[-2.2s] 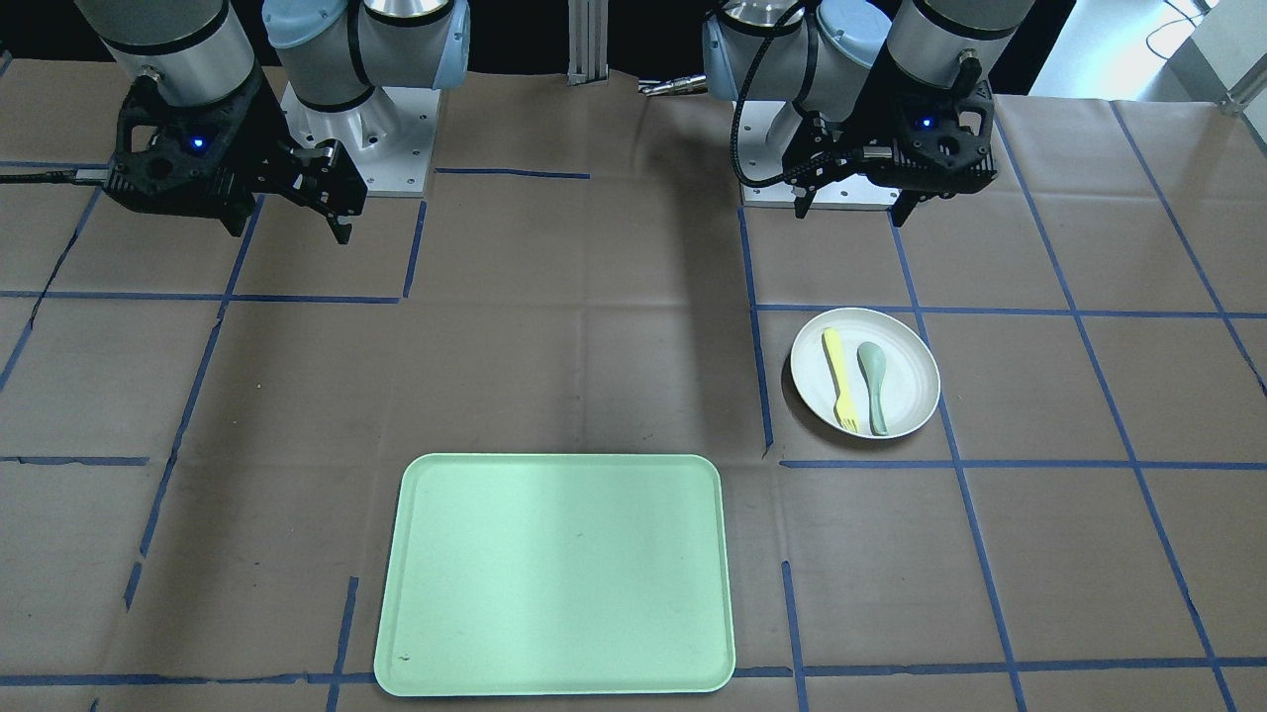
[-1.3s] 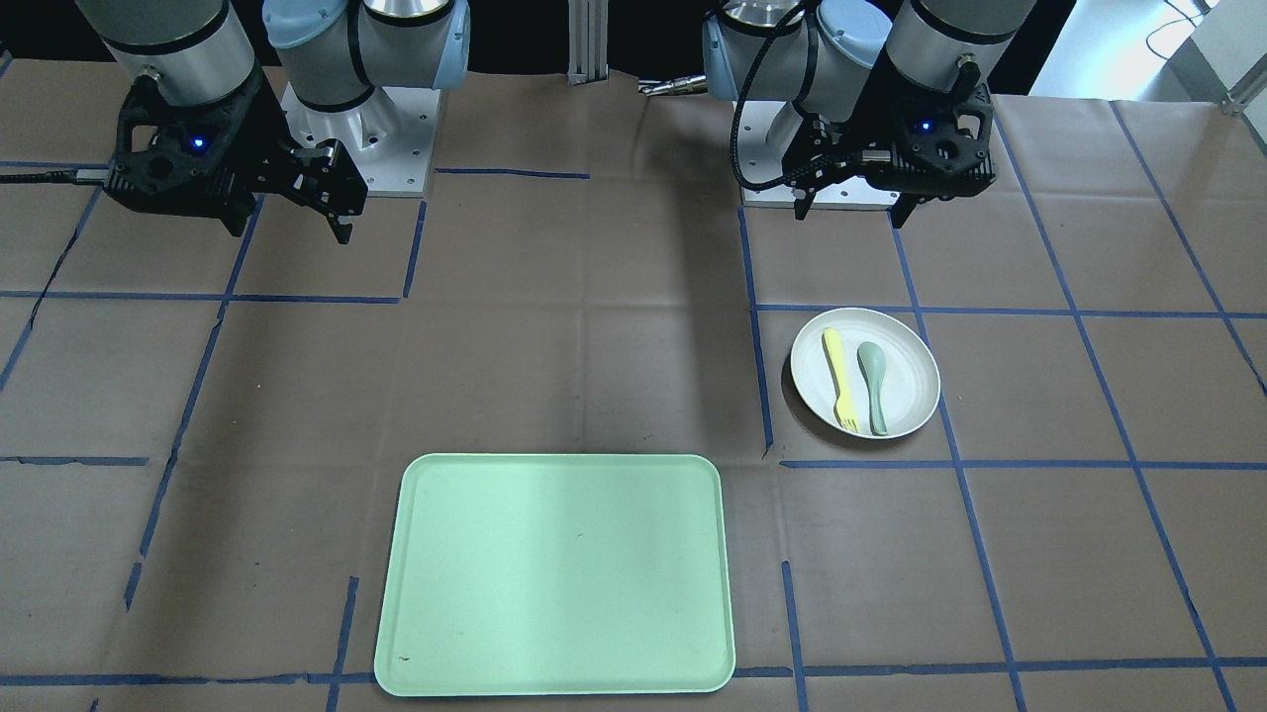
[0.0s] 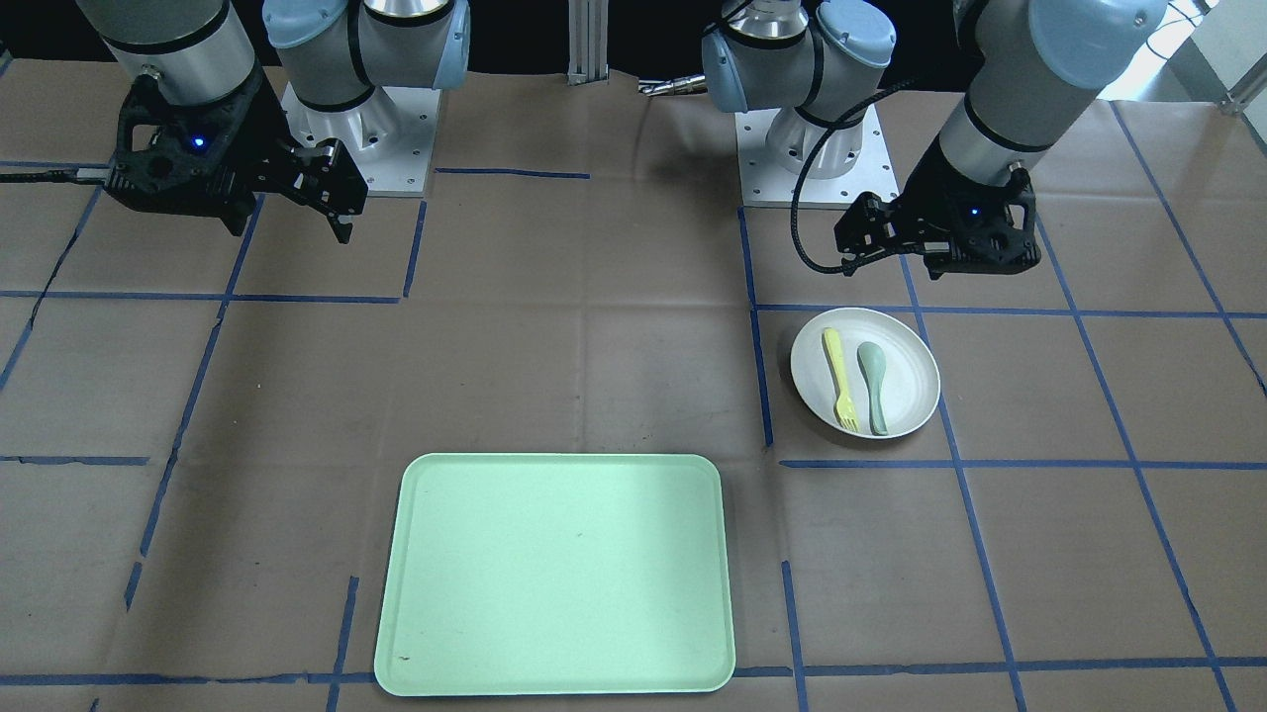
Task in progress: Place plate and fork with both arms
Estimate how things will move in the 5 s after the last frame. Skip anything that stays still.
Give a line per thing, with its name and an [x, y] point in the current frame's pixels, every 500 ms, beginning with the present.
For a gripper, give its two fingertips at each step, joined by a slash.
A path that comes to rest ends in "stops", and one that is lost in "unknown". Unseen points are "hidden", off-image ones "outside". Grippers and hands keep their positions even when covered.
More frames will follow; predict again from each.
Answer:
white round plate: [865, 374] [865, 374] [865, 374] [865, 374] [865, 374] [865, 374] [862, 377] [860, 379] [846, 391] [828, 406] [764, 440]
yellow plastic fork: [839, 380] [839, 380] [839, 380] [839, 380] [839, 380] [839, 381] [838, 385] [838, 388] [824, 400] [806, 416] [742, 450]
grey-green spoon: [873, 386] [873, 386] [873, 386] [873, 386] [873, 386] [873, 386] [871, 389] [869, 391] [858, 402] [841, 418] [779, 455]
robot's left gripper: [925, 272]/[847, 269] [966, 314]/[895, 308] [987, 348]/[926, 345] [986, 375]/[931, 371] [968, 380]/[921, 375] [947, 381]/[912, 376] [933, 380]/[913, 378] [924, 381]/[918, 380] [926, 384]/[924, 383] [908, 404]/[906, 403] [838, 447]/[835, 446]

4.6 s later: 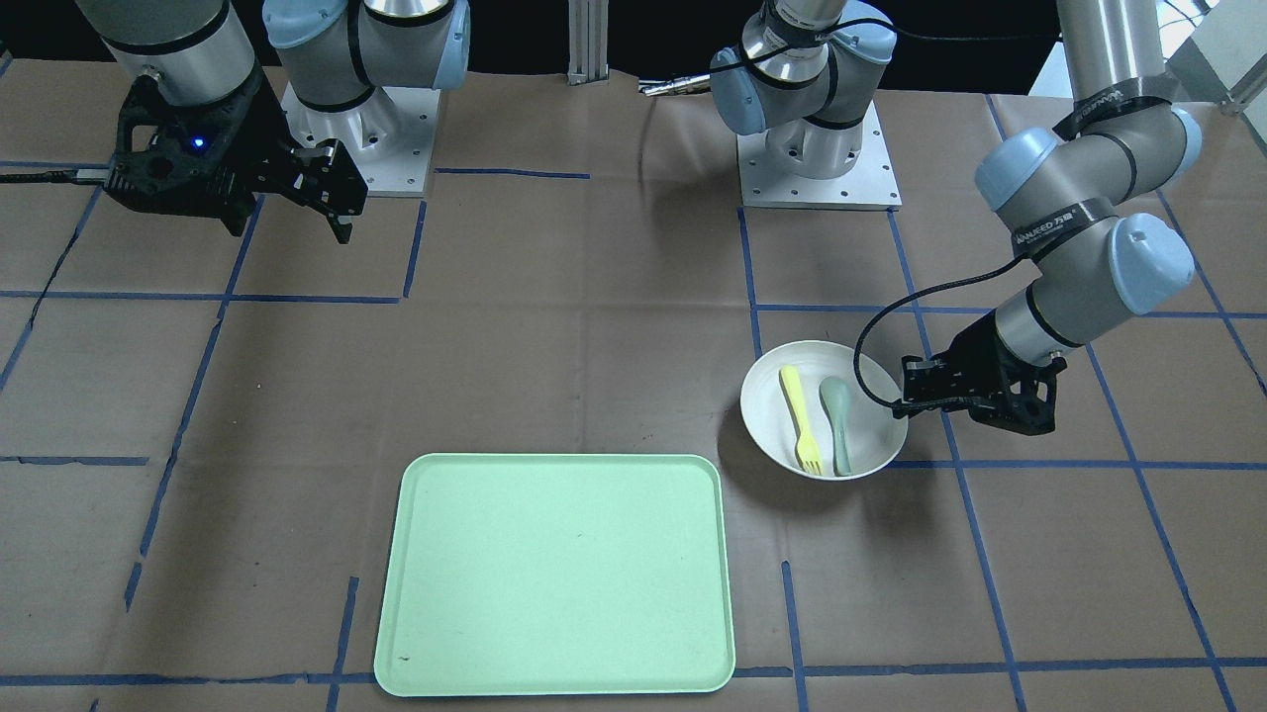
white round plate: [824, 409] [745, 451] [667, 497] [593, 553] [567, 570] [569, 565] [570, 559] stops
yellow plastic fork: [802, 419] [722, 460] [644, 506] [569, 561] [544, 578] [545, 572] [546, 565] stops
grey-green spoon: [837, 421] [760, 466] [684, 514] [612, 568] [586, 584] [587, 579] stops
robot's left gripper: [896, 412]/[894, 412] [811, 465]/[809, 464] [695, 538]/[692, 537] [655, 576]/[652, 576] [652, 575]/[650, 574] [654, 574]/[651, 573] [655, 572]/[652, 571] [664, 577]/[652, 572] [702, 570]/[652, 549] [802, 422]/[717, 397] [846, 253]/[758, 230]

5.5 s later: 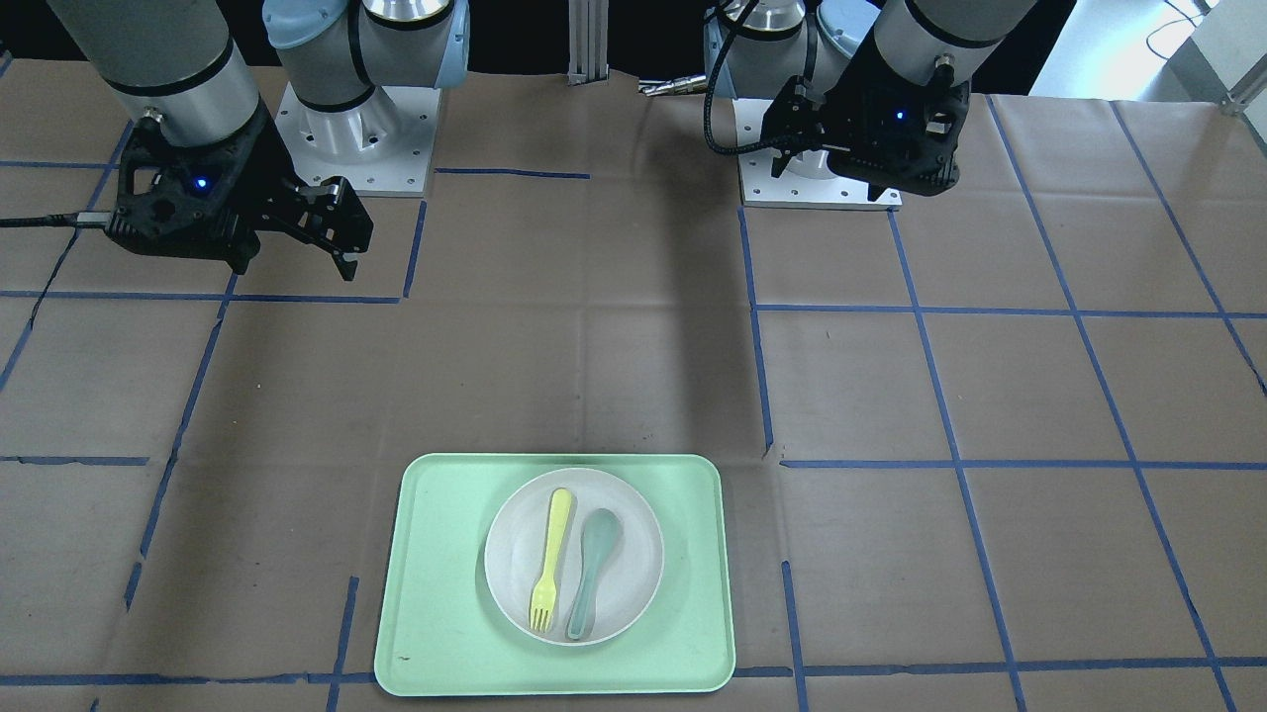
robot's left gripper: [869, 187]/[782, 165] [887, 183]/[797, 155] [898, 198]/[805, 176] [911, 191]/[817, 181] [902, 204]/[812, 194] stops
robot's right gripper: [350, 282]/[250, 275] [416, 393]/[313, 389] [528, 492]/[430, 486] [585, 523]/[495, 515] [583, 540]/[504, 534] [565, 533]/[515, 528] [566, 541]/[524, 537] [568, 549]/[526, 545] [568, 551]/[528, 547] [561, 551]/[537, 549] [559, 552]/[542, 550]

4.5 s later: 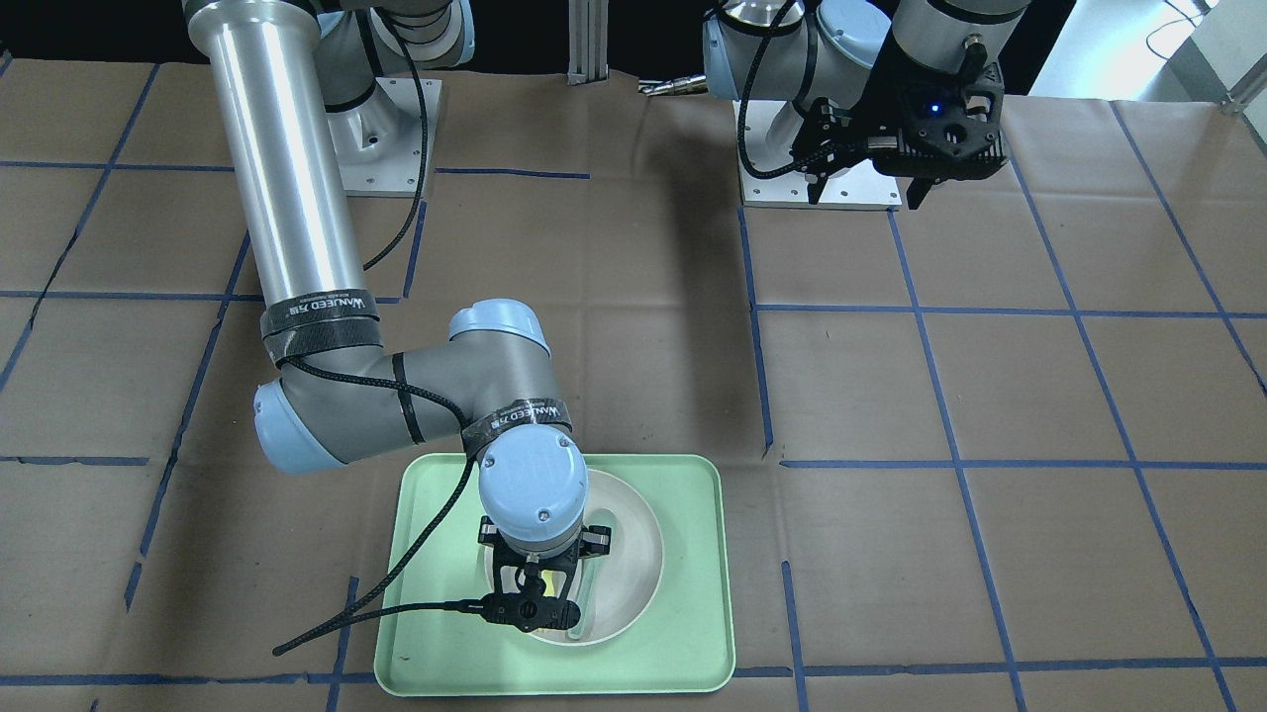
yellow plastic fork: [550, 560] [550, 560] [550, 560] [528, 556] [507, 553] [477, 552] [438, 554] [438, 558] [446, 563] stops
robot's right gripper: [561, 551]/[537, 549] [559, 552]/[542, 550] [557, 553]/[544, 552] [553, 554]/[540, 553] [530, 533]/[515, 531] [463, 525]/[448, 523] [436, 541]/[422, 539] [442, 550]/[433, 549] [450, 551]/[418, 549] [449, 513]/[363, 511] [385, 409]/[290, 409]

